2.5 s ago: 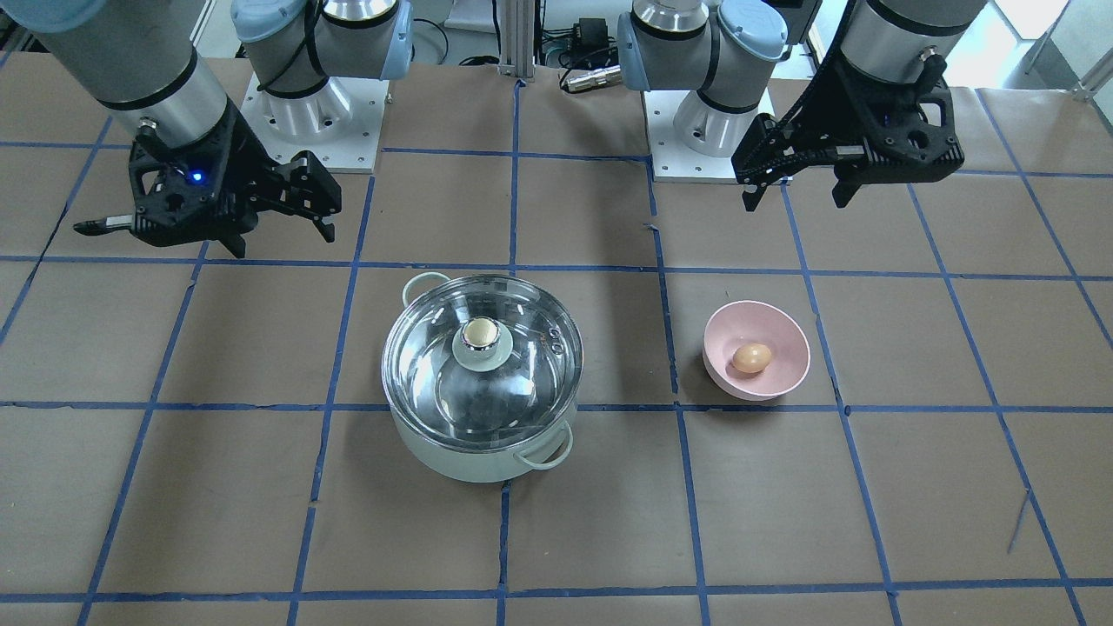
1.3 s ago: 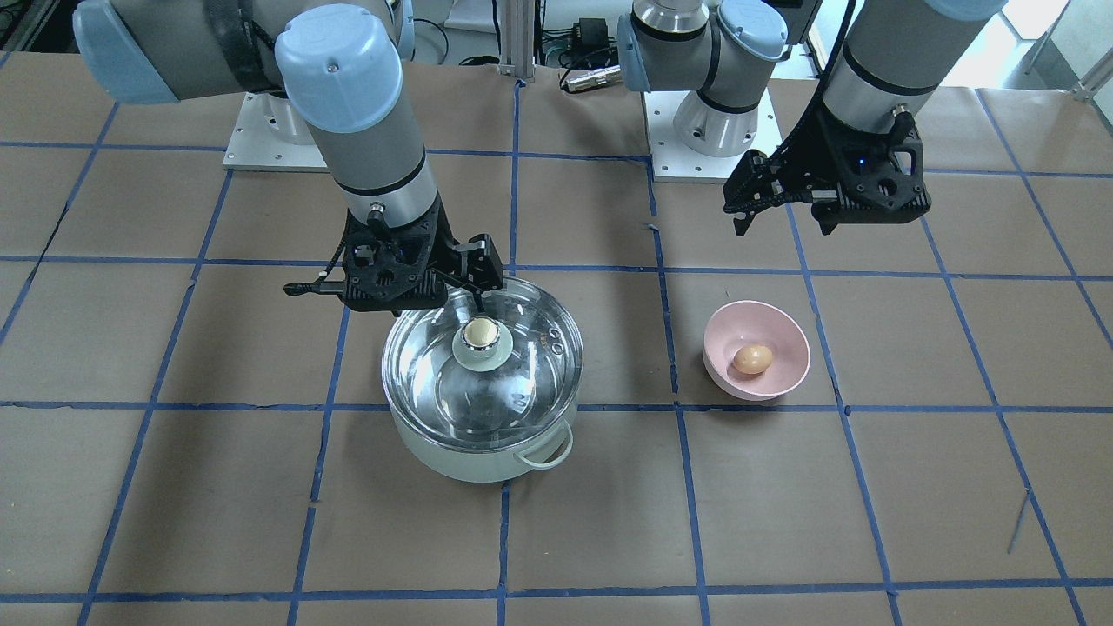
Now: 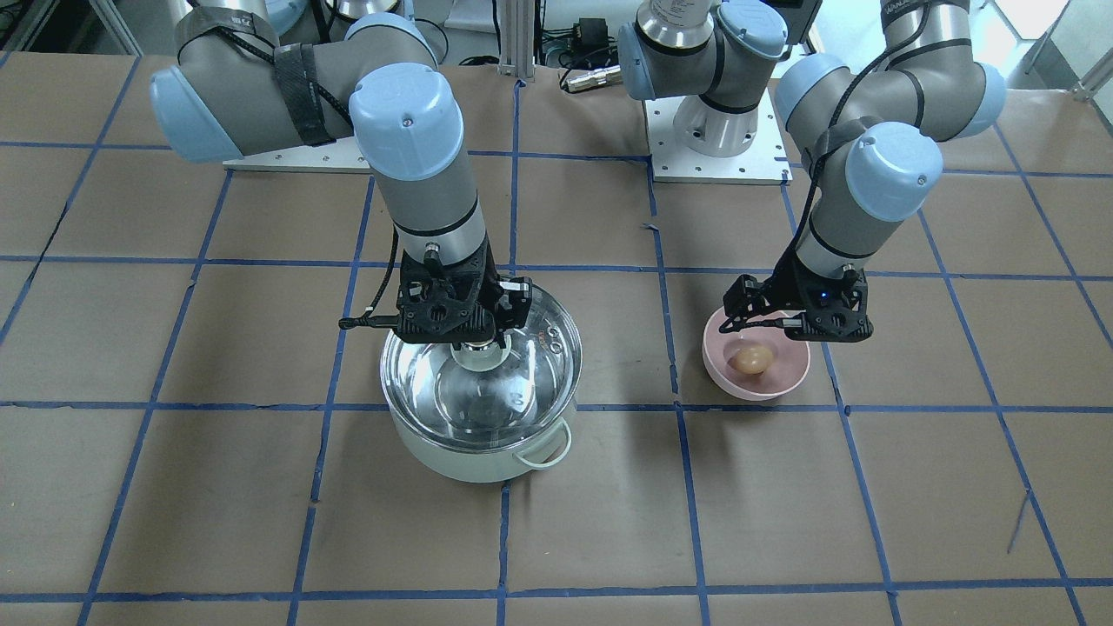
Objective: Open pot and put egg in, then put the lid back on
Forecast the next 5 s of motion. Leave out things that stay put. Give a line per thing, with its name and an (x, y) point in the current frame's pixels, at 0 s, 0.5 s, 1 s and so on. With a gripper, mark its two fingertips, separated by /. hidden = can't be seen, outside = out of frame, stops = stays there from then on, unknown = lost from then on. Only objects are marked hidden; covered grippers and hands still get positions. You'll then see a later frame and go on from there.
glass pot lid: (482, 358) (462, 357) (393, 333) (305, 301) (274, 304) (260, 307) (246, 309) (246, 311) (246, 312) stops
robot's left gripper: (799, 325)/(736, 324) (796, 335)/(734, 327) (789, 344)/(729, 326) (787, 372)/(731, 344) (785, 375)/(731, 344) (783, 377)/(731, 343) (779, 373)/(728, 339) (771, 367)/(722, 333) (767, 365)/(719, 332) (761, 365)/(720, 337) (750, 363)/(726, 346)
robot's right gripper: (503, 345)/(461, 347) (490, 344)/(449, 346) (408, 318)/(362, 318) (325, 283)/(276, 283) (297, 290)/(249, 291) (274, 295)/(227, 297) (263, 296)/(216, 299) (264, 296)/(217, 300) (261, 300)/(215, 303) stops

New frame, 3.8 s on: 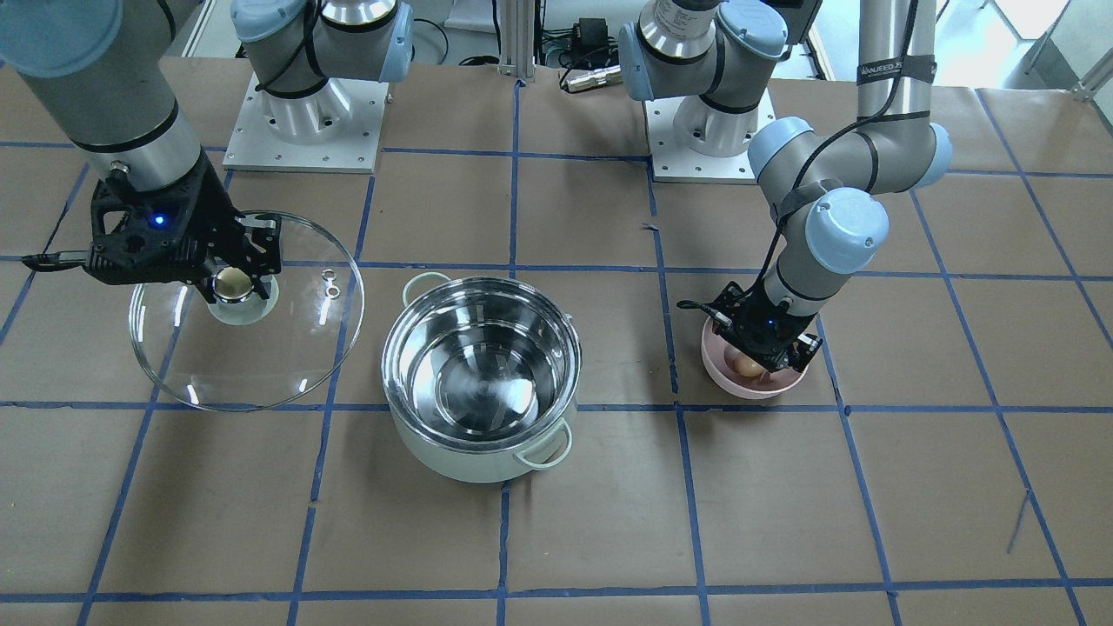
glass pot lid: (247, 311) (244, 313) (240, 316) (237, 318) (250, 317) (265, 317) (249, 323) (230, 330) (211, 336) stops
brown egg: (746, 363) (744, 362) (743, 360) (741, 358) (745, 361) (749, 365) (684, 361) (615, 358) (546, 354) (526, 370) (526, 389)
robot's left gripper: (769, 365)/(720, 332) (762, 364)/(720, 335) (753, 363)/(725, 344) (750, 362)/(726, 346) (754, 365)/(729, 349) (766, 369)/(736, 354) (718, 363)/(683, 353) (636, 354)/(599, 349) (556, 351)/(521, 349) (545, 372)/(511, 372) (542, 373)/(507, 372)
robot's right gripper: (265, 297)/(219, 301) (255, 305)/(209, 307) (254, 306)/(208, 308) (254, 305)/(208, 308) (262, 305)/(216, 308) (282, 303)/(236, 304) (326, 298)/(280, 299) (274, 314)/(227, 317) (225, 324)/(178, 327) stops

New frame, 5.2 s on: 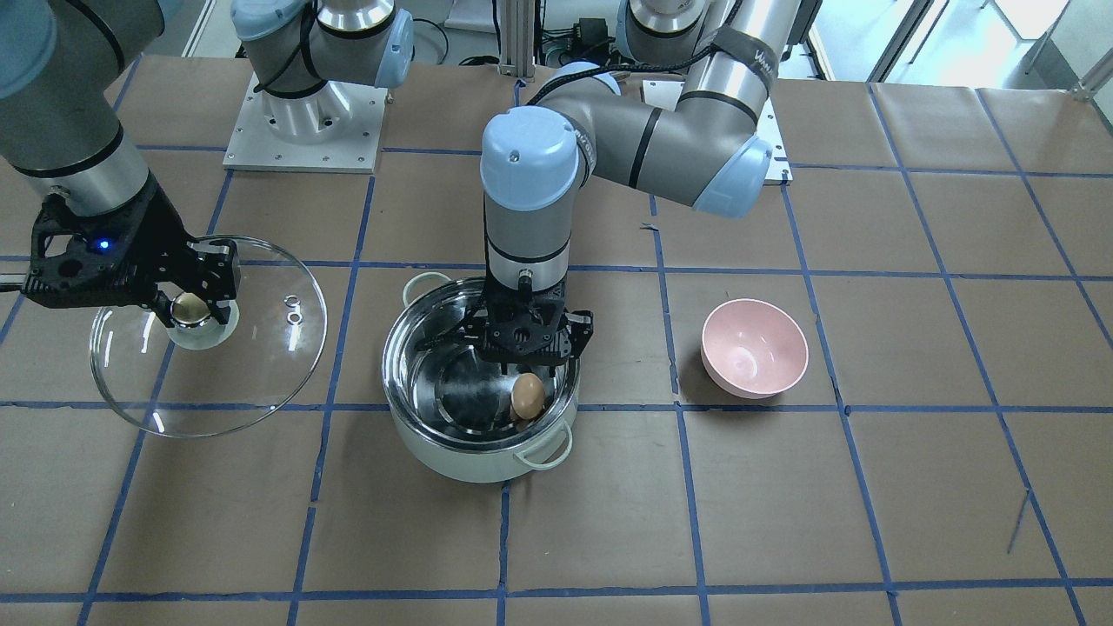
glass pot lid: (209, 336) (290, 330) (371, 325) (434, 330) (474, 346) (481, 350) (486, 355) (488, 362) stops
robot's left gripper: (552, 372)/(510, 369) (653, 341)/(575, 339) (763, 269)/(683, 269) (796, 221)/(713, 220) stops
robot's right gripper: (225, 322)/(178, 325) (244, 317)/(198, 320) (393, 303)/(348, 304) (478, 321)/(436, 324) (502, 330)/(462, 334) (508, 334)/(468, 339) (507, 339)/(467, 344) (513, 340)/(461, 346) (502, 345)/(440, 350) (501, 360)/(437, 363) (505, 363)/(440, 365)

